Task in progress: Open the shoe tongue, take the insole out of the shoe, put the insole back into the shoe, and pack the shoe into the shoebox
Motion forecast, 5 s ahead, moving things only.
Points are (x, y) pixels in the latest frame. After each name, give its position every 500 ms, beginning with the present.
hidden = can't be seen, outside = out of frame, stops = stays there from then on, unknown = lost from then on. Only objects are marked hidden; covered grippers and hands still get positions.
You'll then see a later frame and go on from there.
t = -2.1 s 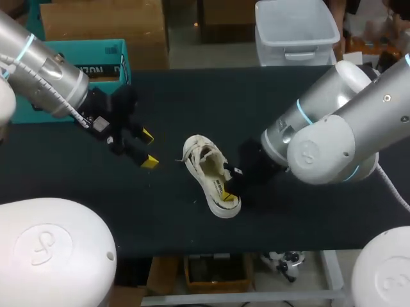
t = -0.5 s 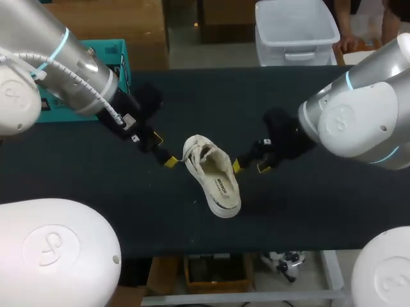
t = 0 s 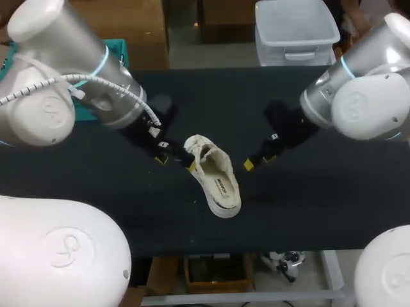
black and white canvas shoe: (212, 175) (212, 175) (212, 175) (212, 175) (212, 175) (212, 175) (211, 173) (209, 172) (203, 166) (190, 150) (173, 125)
robot's left gripper: (176, 160) (181, 162) (189, 171) (197, 173) (197, 171) (201, 167) (194, 160) (198, 157) (195, 148) (181, 129) (160, 99)
robot's right gripper: (260, 161) (264, 157) (271, 155) (269, 155) (273, 152) (268, 155) stops

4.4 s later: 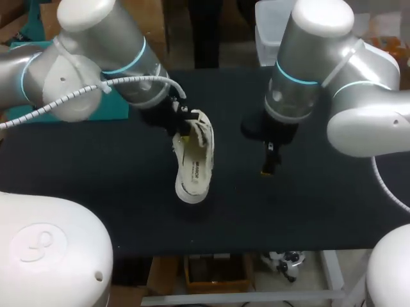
black and white canvas shoe: (193, 155) (177, 130) (160, 106) (133, 70) (104, 47) (77, 37) (69, 38) (60, 40) (58, 41) (63, 44) (66, 47)
robot's left gripper: (183, 134) (164, 102) (151, 79) (132, 46) (93, 21) (78, 10) (78, 9) (58, 13) (59, 19) (65, 25) (65, 25)

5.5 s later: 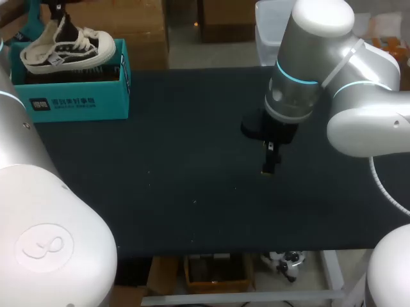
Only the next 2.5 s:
black and white canvas shoe: (67, 49) (76, 75) stops
robot's left gripper: (68, 28) (66, 34) (66, 35) (65, 36) (65, 36) (82, 27)

